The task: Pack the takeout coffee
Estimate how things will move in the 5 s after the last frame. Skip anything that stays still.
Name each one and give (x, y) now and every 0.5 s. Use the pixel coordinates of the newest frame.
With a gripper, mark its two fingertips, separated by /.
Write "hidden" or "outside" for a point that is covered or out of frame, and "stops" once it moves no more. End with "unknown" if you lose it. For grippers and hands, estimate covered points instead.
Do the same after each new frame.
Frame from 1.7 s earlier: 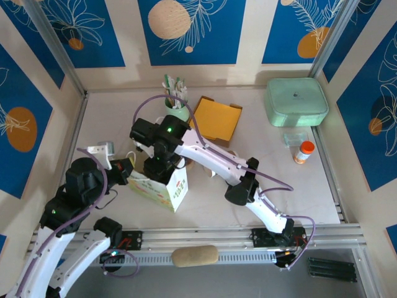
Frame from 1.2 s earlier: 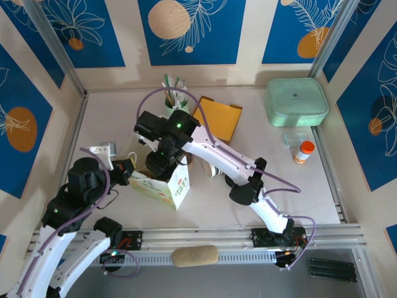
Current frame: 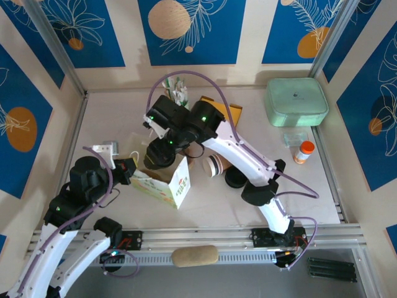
dark coffee cup with black lid: (159, 158) (177, 148) (195, 138) (213, 137) (218, 184) (218, 194) (218, 195) (218, 195) (216, 180) (213, 154) (203, 131)
robot's right gripper: (156, 155)/(169, 145) (163, 138)/(177, 129) (179, 131)/(194, 124) (214, 134)/(229, 132) (213, 177)/(227, 172) (212, 190)/(225, 184) (212, 189)/(225, 184) (211, 189)/(225, 184) (212, 189)/(226, 184) (211, 158)/(227, 155) (208, 128)/(224, 123)

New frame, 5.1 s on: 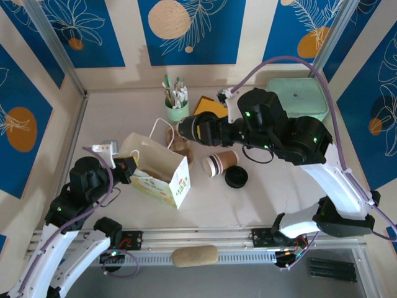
dark coffee cup with black lid: (197, 127) (179, 142) (161, 156) (162, 164) (163, 171) (165, 175) (167, 177) (168, 179) stops
robot's right gripper: (202, 128)/(217, 122) (153, 146)/(167, 135) (159, 154)/(171, 144) (158, 164)/(169, 153) (156, 172)/(167, 160) (157, 174)/(167, 163) (164, 176)/(173, 165) (165, 179)/(174, 167) (165, 182)/(173, 169) stops

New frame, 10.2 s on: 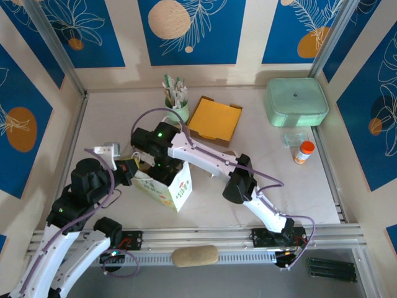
robot's left gripper: (137, 159)/(137, 159) (137, 159)/(137, 159) (137, 159)/(137, 159) (137, 159)/(137, 159) (137, 159)/(138, 159) (138, 158)/(138, 158) (138, 158)/(138, 158) (138, 158)/(138, 158) (136, 156)/(141, 156) (130, 156)/(143, 156) (124, 152)/(140, 153)
robot's right gripper: (161, 186)/(171, 171) (159, 186)/(171, 170) (158, 182)/(171, 166) (158, 175)/(172, 159) (156, 173)/(169, 157) (156, 173)/(168, 158) (155, 175)/(168, 159) (155, 177)/(167, 161) (159, 175)/(171, 160) (160, 175)/(172, 160) (161, 166)/(173, 151)

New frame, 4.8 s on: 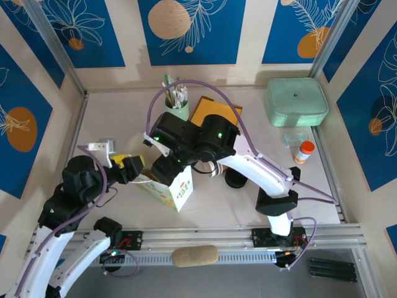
green wrapped straw: (177, 98) (177, 98) (177, 98) (177, 98) (177, 98) (177, 99) (177, 99) (178, 99) (177, 93) (170, 98) (162, 128)
robot's left gripper: (127, 155)/(142, 155) (121, 148)/(137, 149) (119, 139)/(135, 140) (128, 125)/(147, 125) (127, 113)/(152, 112) (120, 106)/(145, 103) (120, 106)/(145, 103) (121, 106)/(146, 103) (121, 106)/(145, 103) (113, 110)/(139, 107) (97, 124)/(124, 120)
robot's right gripper: (159, 172)/(172, 157) (170, 148)/(184, 135) (193, 127)/(208, 122) (224, 111)/(238, 113) (198, 106)/(206, 109) (179, 99)/(185, 101) (179, 101)/(185, 102) (183, 103)/(183, 103) (182, 92)/(183, 92) (181, 94)/(181, 94) (174, 134)/(174, 134)

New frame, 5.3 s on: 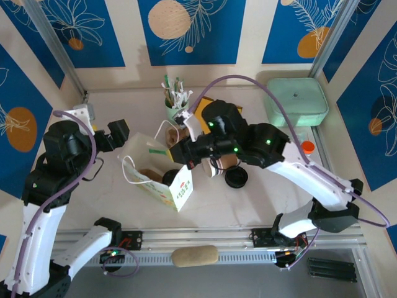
green wrapped straw: (160, 153) (156, 170) (154, 177) stops
robot's left gripper: (96, 126)/(122, 121) (105, 126)/(130, 121) (113, 122)/(138, 118) (116, 120)/(140, 116) (117, 120)/(140, 116) (117, 120)/(141, 116) (117, 119)/(141, 115) stops
robot's right gripper: (168, 153)/(169, 153) (176, 140)/(183, 137) (201, 128)/(211, 133) (201, 135)/(210, 141) (217, 130)/(226, 137) (211, 133)/(219, 139) (215, 133)/(220, 138) (217, 134)/(221, 137) stops

